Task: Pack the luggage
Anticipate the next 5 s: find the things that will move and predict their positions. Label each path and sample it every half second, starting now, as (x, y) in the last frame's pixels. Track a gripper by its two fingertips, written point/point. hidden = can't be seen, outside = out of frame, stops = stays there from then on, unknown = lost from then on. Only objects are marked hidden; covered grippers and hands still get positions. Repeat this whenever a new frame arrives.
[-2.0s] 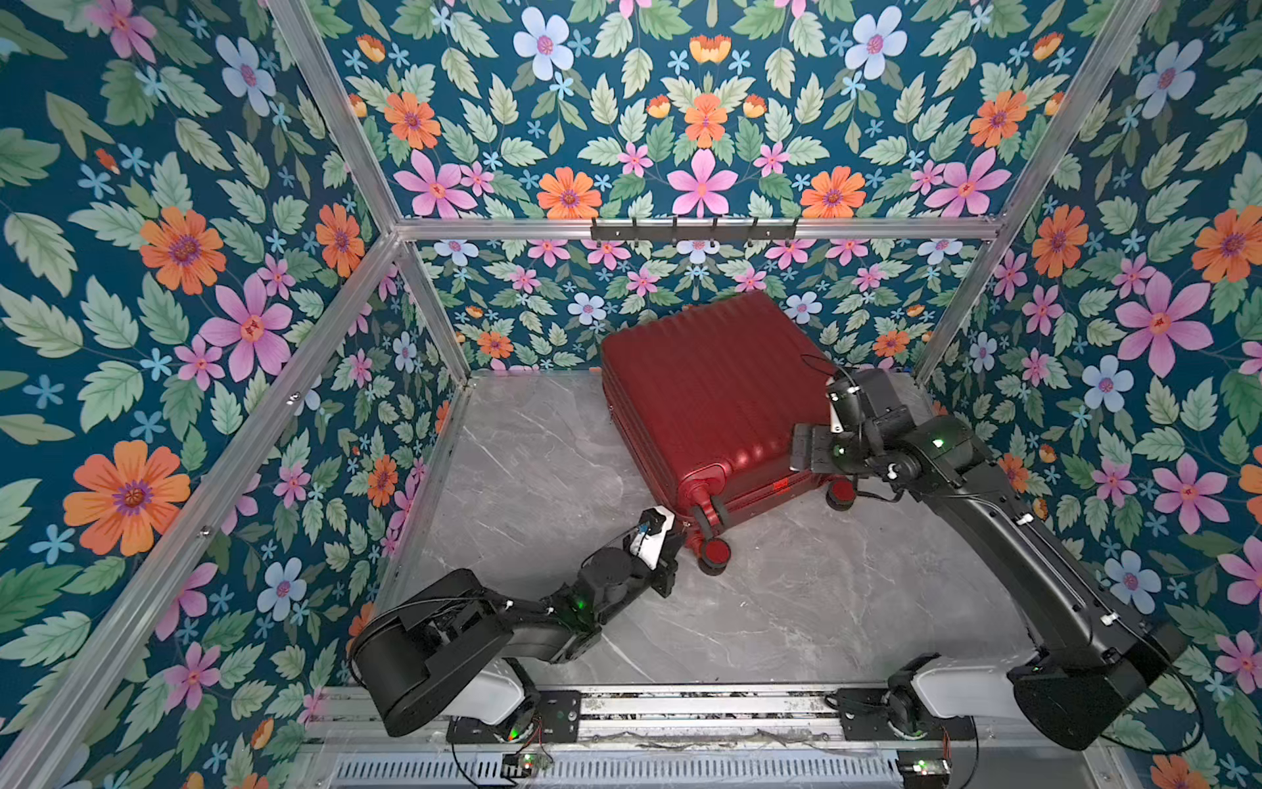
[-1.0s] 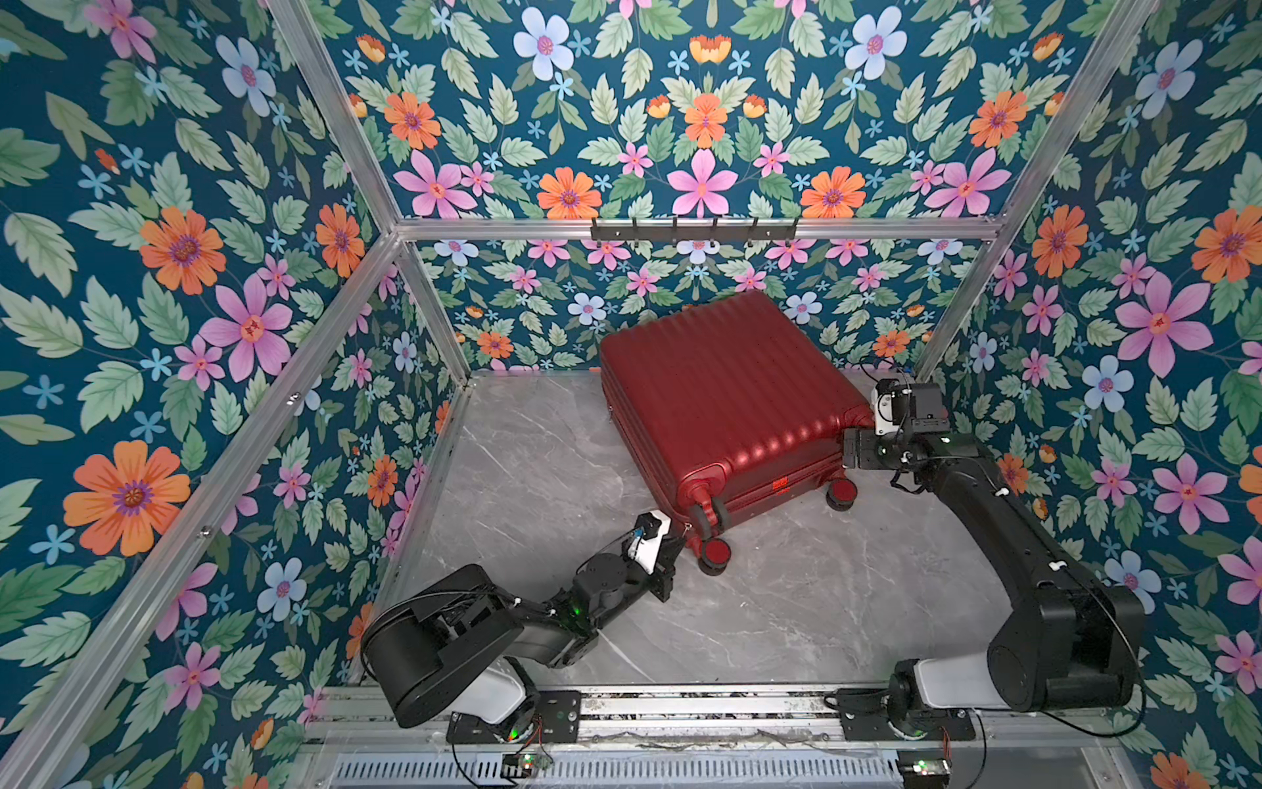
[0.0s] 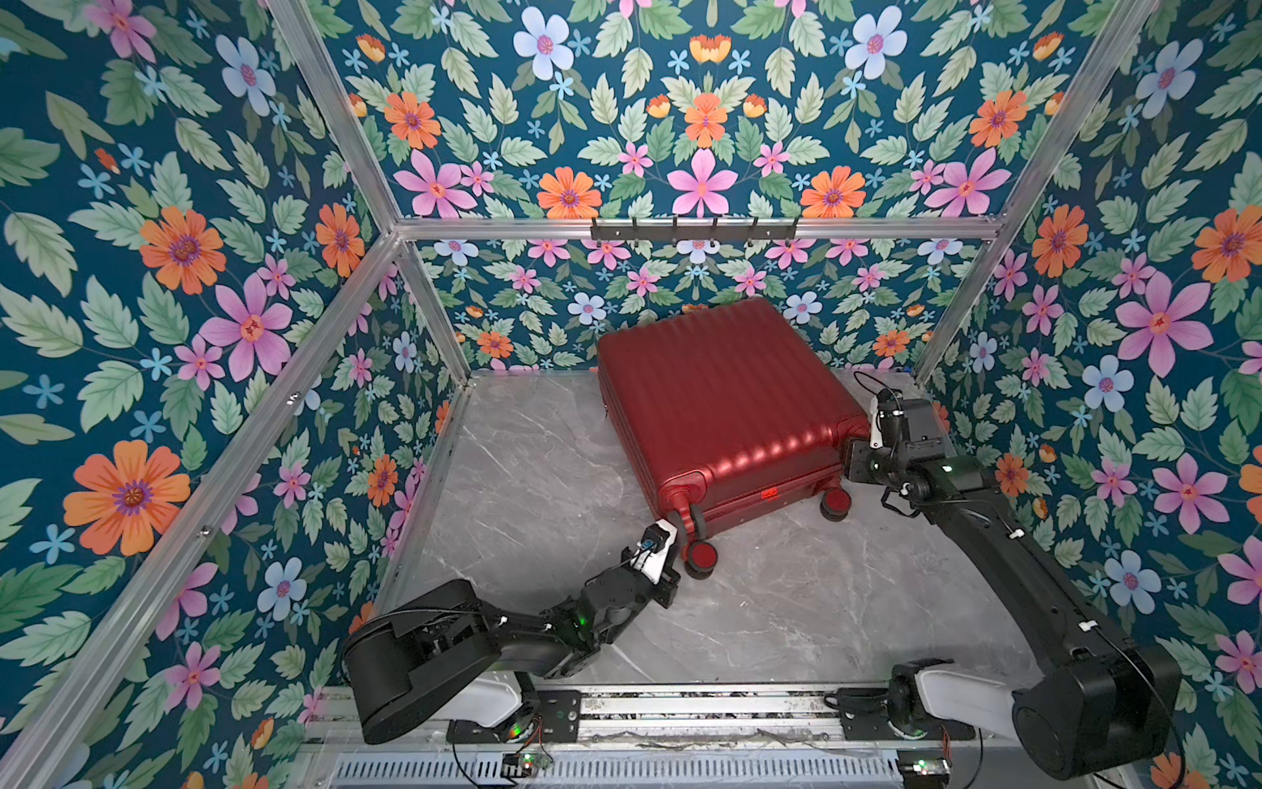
red hard-shell suitcase: (726, 418) (720, 418) (714, 418) stops
robot's left gripper: (684, 543)/(684, 543) (720, 550)/(721, 550) (720, 514)/(727, 520) (641, 482)/(678, 489) (574, 521)/(612, 511) (551, 502)/(600, 491) (561, 478)/(604, 465) (581, 448)/(618, 438) (559, 506)/(594, 504) (566, 536)/(601, 528) (578, 530)/(610, 525)
robot's right gripper: (841, 456)/(874, 459) (823, 462)/(854, 467) (816, 468)/(848, 474) (818, 467)/(862, 475) (783, 483)/(832, 485) (790, 462)/(841, 462) (780, 474)/(828, 476) (770, 478)/(815, 483) (775, 471)/(822, 476) stops

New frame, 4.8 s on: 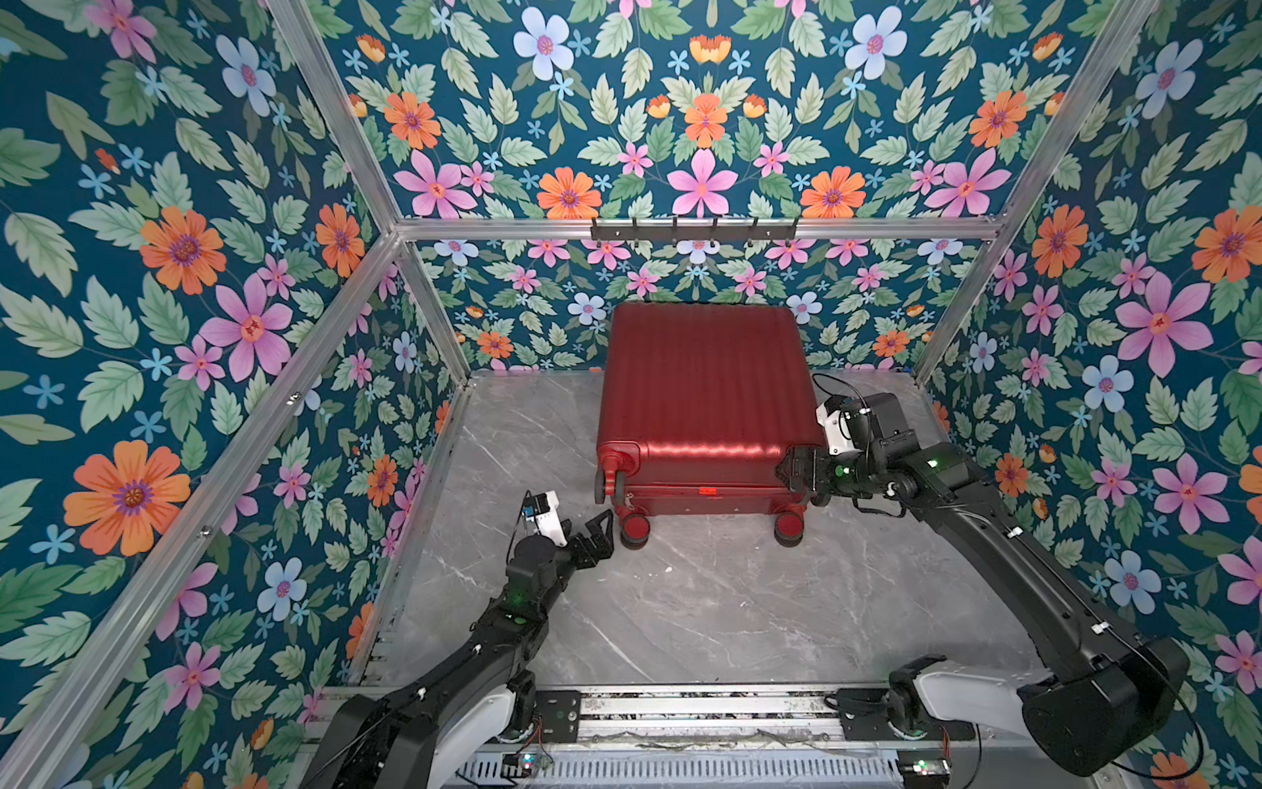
robot's left gripper: (571, 522)/(610, 514) (601, 517)/(625, 521) (616, 512)/(632, 515) (622, 500)/(634, 501) (632, 498)/(636, 499) (630, 502)/(631, 502) (621, 499)/(629, 500) (622, 491)/(636, 493) (641, 489)/(642, 489) (643, 498)/(644, 498) (647, 501)/(648, 501)
robot's right gripper: (776, 471)/(823, 476) (776, 470)/(823, 475) (778, 469)/(825, 473) (778, 470)/(825, 474) (777, 471)/(824, 475) (777, 476)/(824, 480) (777, 477)/(823, 482) (779, 480)/(826, 485) (778, 481)/(825, 486) (790, 472)/(839, 479) (807, 469)/(858, 478)

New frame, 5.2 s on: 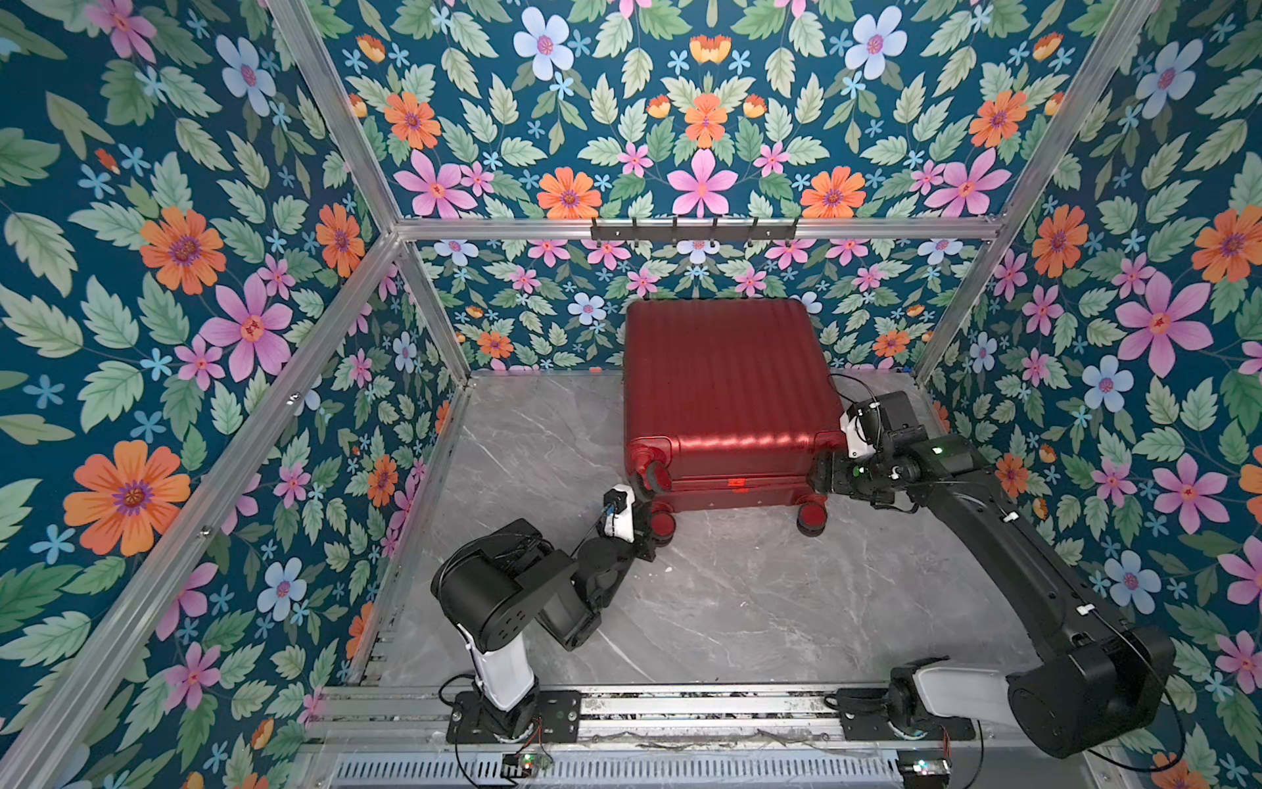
robot's left gripper: (649, 500)/(650, 501) (660, 505)/(660, 506) (664, 510)/(665, 510) (666, 511)/(666, 512) (665, 513)/(665, 513) (666, 512)/(667, 512) (666, 511)/(667, 511) (663, 509)/(663, 509) (675, 511)/(675, 512) (615, 515)/(634, 519) (630, 500)/(656, 508)
robot's right gripper: (808, 479)/(849, 486) (810, 491)/(812, 491) (803, 488)/(804, 488) (797, 472)/(840, 480) (830, 460)/(883, 465) (832, 461)/(873, 463) (837, 470)/(858, 471) (823, 476)/(845, 479) (799, 484)/(821, 487) stops

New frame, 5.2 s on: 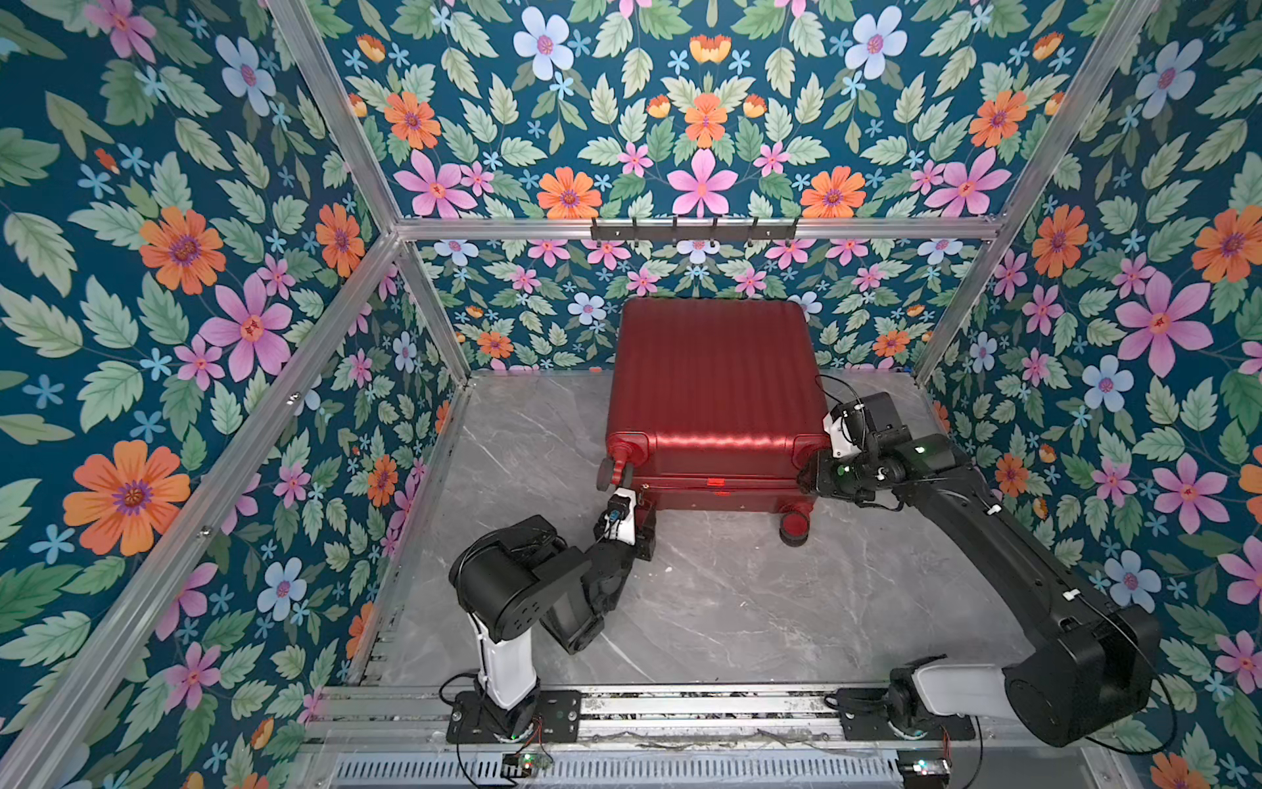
robot's left gripper: (626, 496)/(652, 502) (634, 488)/(646, 491) (640, 488)/(641, 488) (644, 494)/(645, 494) (655, 500)/(657, 501) (663, 505)/(664, 506) (715, 525)/(716, 525) (651, 520)/(681, 533) (612, 518)/(653, 525) (632, 498)/(660, 503) (634, 493)/(655, 495)

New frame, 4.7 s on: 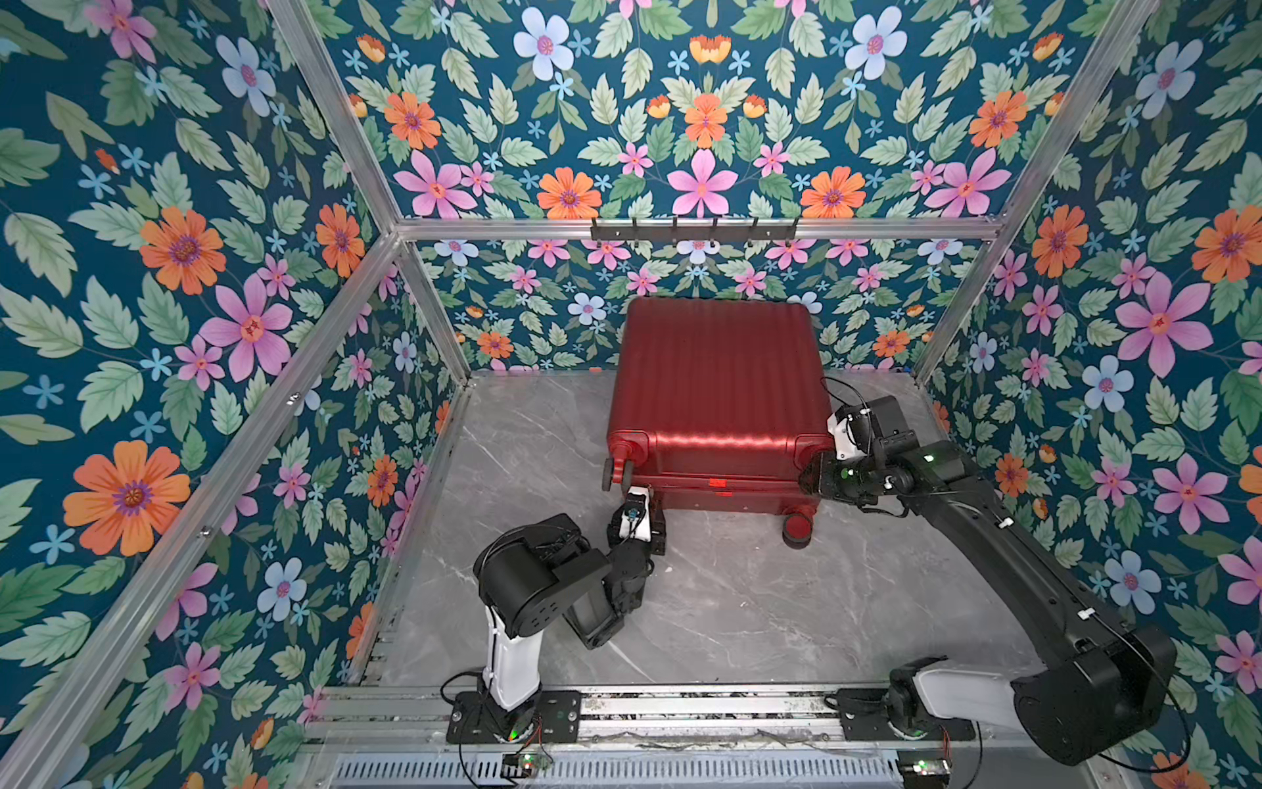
red hard-shell suitcase: (718, 410) (718, 410) (718, 408) (718, 408) (718, 408) (718, 408) (718, 408) (718, 408) (718, 408) (714, 409) (690, 415)
robot's left gripper: (633, 494)/(658, 497) (633, 492)/(656, 494) (639, 486)/(652, 487) (642, 488)/(644, 489) (641, 486)/(646, 487) (641, 483)/(646, 484) (648, 487)/(649, 487) (667, 494)/(667, 494) (706, 502)/(706, 502) (745, 504)/(745, 504) (761, 516)/(762, 516)
robot's right gripper: (799, 481)/(821, 485) (799, 481)/(821, 486) (799, 480)/(820, 485) (799, 480)/(820, 485) (799, 480)/(820, 485) (799, 480)/(820, 484) (799, 480)/(820, 484) (798, 481)/(819, 486) (797, 481)/(818, 487) (795, 483)/(817, 488) (765, 496)/(787, 499)

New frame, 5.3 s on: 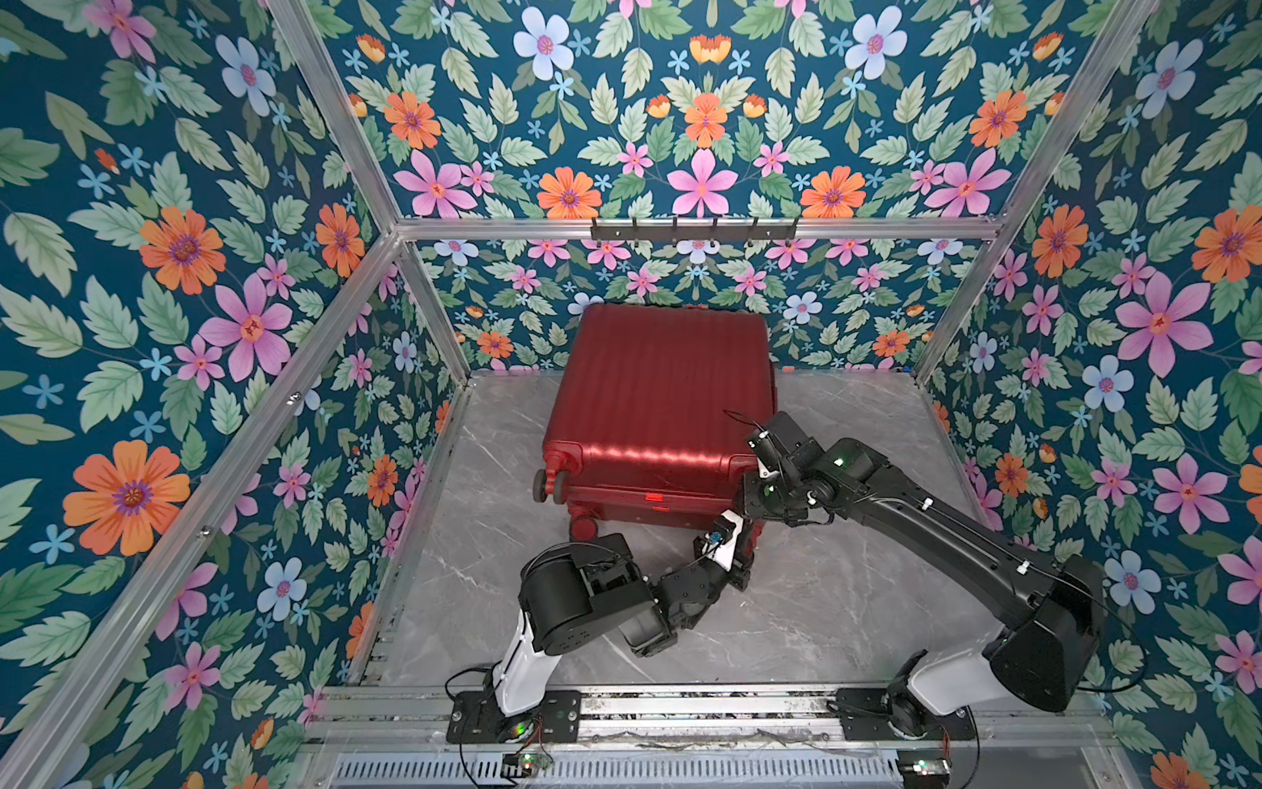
robot's left gripper: (753, 525)/(754, 526) (750, 522)/(751, 523) (729, 530)/(763, 554) (642, 468)/(687, 476) (511, 420)/(552, 407) (502, 399)/(533, 382) (522, 365)/(551, 353) (569, 340)/(597, 335) (577, 340)/(607, 335) (617, 439)/(661, 445) (663, 541)/(709, 571)
robot's right gripper: (733, 506)/(756, 508) (722, 506)/(744, 508) (730, 494)/(766, 497) (768, 466)/(809, 475) (779, 489)/(817, 502) (767, 483)/(797, 499) (736, 515)/(767, 526) (720, 539)/(752, 547) (735, 543)/(770, 550) (750, 543)/(780, 550) (741, 544)/(767, 551)

